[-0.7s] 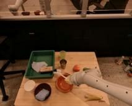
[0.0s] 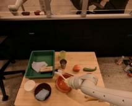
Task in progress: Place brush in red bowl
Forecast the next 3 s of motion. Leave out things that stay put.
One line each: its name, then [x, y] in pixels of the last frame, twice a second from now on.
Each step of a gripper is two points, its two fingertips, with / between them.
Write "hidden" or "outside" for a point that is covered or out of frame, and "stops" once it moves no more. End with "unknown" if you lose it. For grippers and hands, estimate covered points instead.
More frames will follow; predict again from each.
robot's right gripper: [65, 80]/[65, 79] [63, 80]/[64, 78] [63, 79]/[64, 78] [63, 79]/[64, 78] [63, 79]/[64, 78] [62, 80]/[65, 77] [59, 84]/[67, 74]

